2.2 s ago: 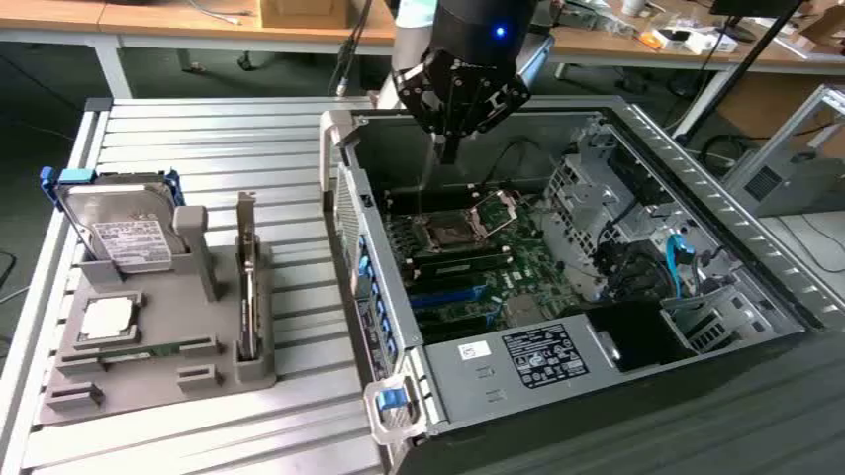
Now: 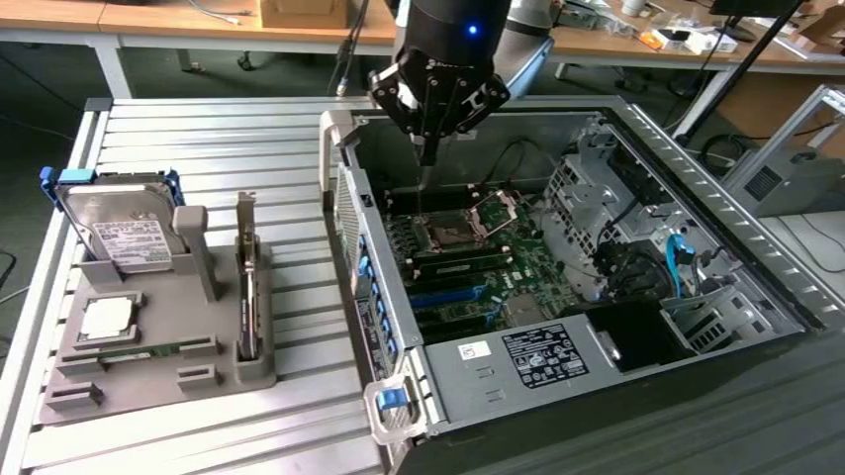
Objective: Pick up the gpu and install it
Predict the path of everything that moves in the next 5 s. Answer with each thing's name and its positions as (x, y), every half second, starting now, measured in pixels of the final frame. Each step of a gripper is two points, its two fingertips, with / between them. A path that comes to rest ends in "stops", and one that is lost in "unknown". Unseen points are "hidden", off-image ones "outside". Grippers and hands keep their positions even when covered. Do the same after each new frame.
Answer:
black two-finger gripper: (422, 165)/(430, 165) (420, 165)/(428, 165) (417, 165)/(425, 165) (414, 165)/(422, 165) (410, 165)/(418, 165) (408, 165)/(416, 165) (404, 166)/(412, 166) (399, 166)/(407, 166) (394, 166)/(402, 166) (391, 166)/(399, 166) (388, 166)/(395, 166)

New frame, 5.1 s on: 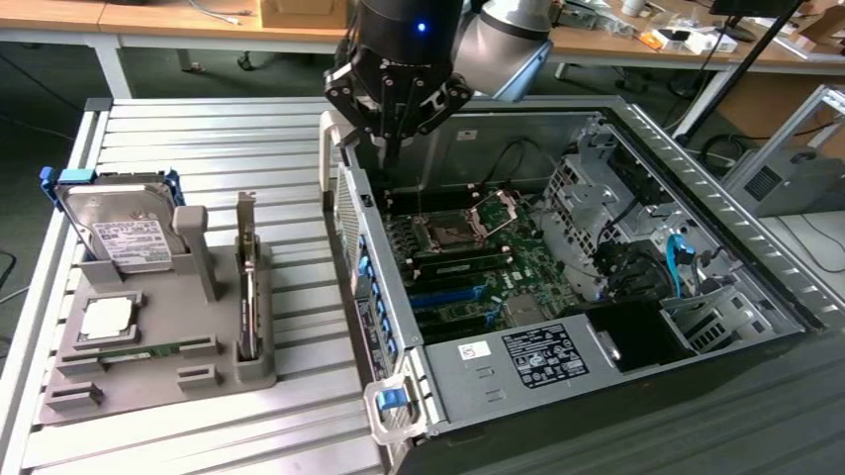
black two-finger gripper: (387, 166)/(395, 166) (383, 167)/(391, 167) (379, 167)/(387, 167) (376, 167)/(383, 167) (372, 168)/(380, 168) (368, 168)/(376, 168) (363, 168)/(371, 168) (354, 169)/(362, 169) (342, 169)/(350, 169) (333, 170)/(340, 170) (324, 171)/(332, 171)

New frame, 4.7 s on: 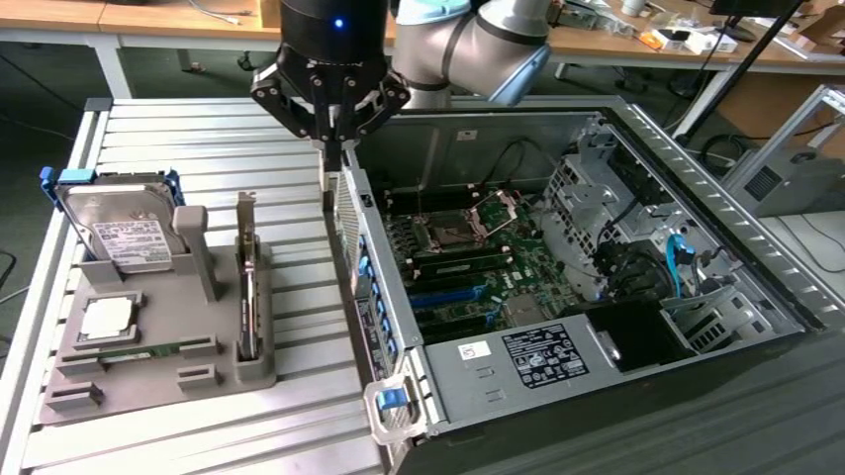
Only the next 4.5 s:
black two-finger gripper: (329, 170)/(337, 170) (321, 171)/(328, 171) (314, 172)/(322, 172) (304, 173)/(312, 173) (294, 173)/(302, 173) (282, 173)/(290, 173) (267, 174)/(274, 174) (259, 175)/(267, 175) stops

